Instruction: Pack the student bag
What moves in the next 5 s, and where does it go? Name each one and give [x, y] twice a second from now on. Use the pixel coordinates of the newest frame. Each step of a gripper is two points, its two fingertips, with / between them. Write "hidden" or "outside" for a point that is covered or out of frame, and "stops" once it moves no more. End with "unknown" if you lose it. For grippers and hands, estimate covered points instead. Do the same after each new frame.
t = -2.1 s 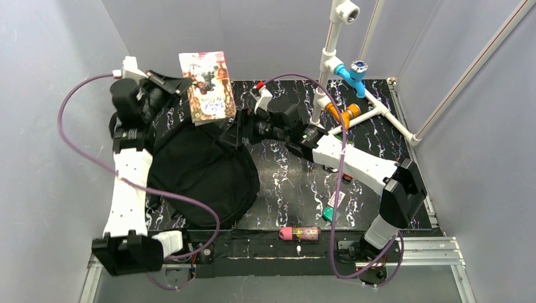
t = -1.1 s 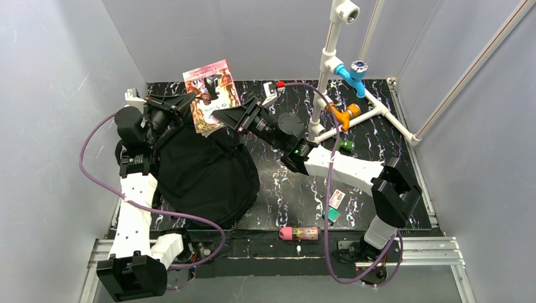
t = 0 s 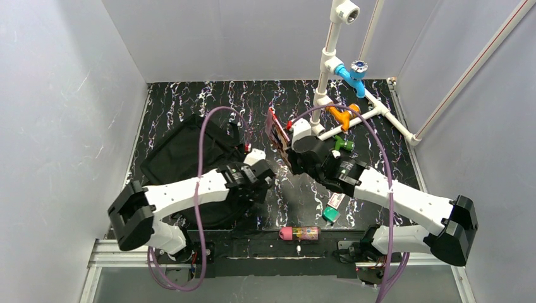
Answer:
pink illustrated book: [279, 139] [271, 162] [245, 190] [220, 178] [212, 172] hidden hidden hidden hidden hidden hidden
left gripper: [269, 187]/[260, 198] [261, 172]/[249, 181] [230, 150]/[223, 154] [227, 149]/[220, 152] [227, 151]/[220, 154] [226, 155]/[218, 158] [225, 157]/[218, 160] [225, 159]/[217, 162] [223, 168]/[216, 171] [232, 178]/[226, 184] [229, 168]/[219, 177]
right gripper: [283, 151]/[287, 150] [278, 172]/[282, 171] [257, 197]/[261, 200] [236, 174]/[238, 179] [224, 172]/[226, 177] [221, 168]/[224, 173] [223, 160]/[226, 167] [226, 160]/[228, 166] [229, 162]/[232, 169] [243, 159]/[247, 167] [237, 155]/[243, 163]

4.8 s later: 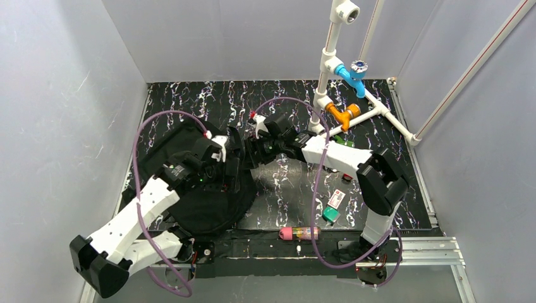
left gripper: [237, 179]/[228, 189] [220, 157]/[210, 165] [215, 156]/[205, 165] [213, 159]/[203, 167] [215, 156]/[204, 165] [216, 137]/[206, 147] [220, 138]/[210, 146] [220, 138]/[210, 146] [223, 134]/[214, 140] [221, 127]/[213, 132] [220, 124]/[213, 129]
right gripper: [244, 157]/[248, 167] [231, 152]/[238, 159] [233, 157]/[240, 164] [231, 158]/[239, 164] [228, 154]/[235, 159] [228, 146]/[233, 152] [231, 146]/[235, 151] [229, 142]/[233, 147] [233, 145]/[237, 149] [247, 154]/[250, 158] [255, 160]/[258, 165]

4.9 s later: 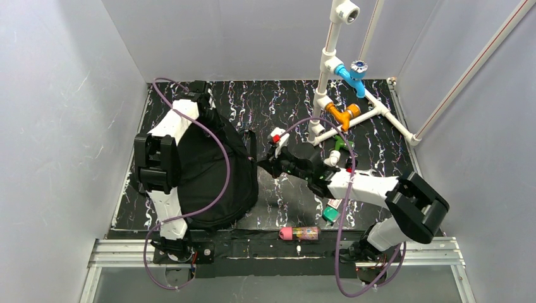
left gripper: [219, 121]/[212, 126] [223, 132]/[216, 139] [237, 153]/[228, 162] [245, 169]/[237, 177] [247, 172]/[238, 179] [245, 175]/[236, 181] [235, 161]/[228, 166] [232, 157]/[225, 162] [230, 166]/[223, 171] [247, 180]/[236, 185] [249, 171]/[236, 176]
right gripper: [258, 162]/[260, 167] [246, 153]/[250, 159] [243, 137]/[246, 141] [245, 126]/[247, 129] [245, 126]/[248, 129] [249, 127]/[252, 132] [245, 156]/[249, 164] [237, 169]/[241, 177] [241, 163]/[245, 171] [253, 165]/[258, 173] [252, 156]/[257, 164]

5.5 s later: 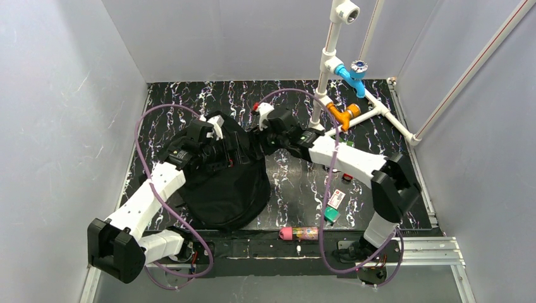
left gripper: [248, 157]/[234, 164] [249, 166]/[234, 172] [251, 159]/[238, 165] [253, 153]/[240, 158] [254, 147]/[241, 152] [254, 149]/[242, 152] [257, 168]/[245, 171] [252, 165]/[236, 169] [240, 149]/[222, 155] [234, 147]/[213, 153] [233, 146]/[213, 152]
right gripper: [249, 143]/[254, 151] [246, 147]/[251, 155] [249, 139]/[254, 147] [250, 136]/[254, 145] [250, 136]/[254, 145] [249, 136]/[253, 145] [241, 130]/[246, 137] [234, 125]/[240, 132] [234, 126]/[242, 133] [239, 130]/[247, 136] [236, 131]/[245, 137]

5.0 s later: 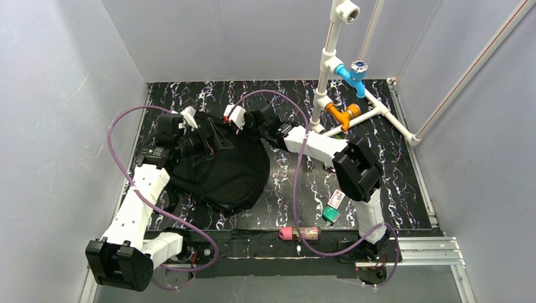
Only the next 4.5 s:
left gripper: [233, 146]/[213, 152] [229, 138]/[213, 147] [224, 129]/[211, 140] [225, 126]/[214, 136] [228, 122]/[218, 130] [229, 117]/[220, 124] [239, 126]/[231, 130] [242, 132]/[234, 138] [242, 130]/[234, 134] [242, 127]/[234, 130]
right gripper: [236, 131]/[245, 137] [242, 128]/[248, 136] [242, 131]/[246, 137] [239, 136]/[243, 140] [246, 144]/[249, 147] [260, 152]/[263, 155] [254, 154]/[257, 157] stops

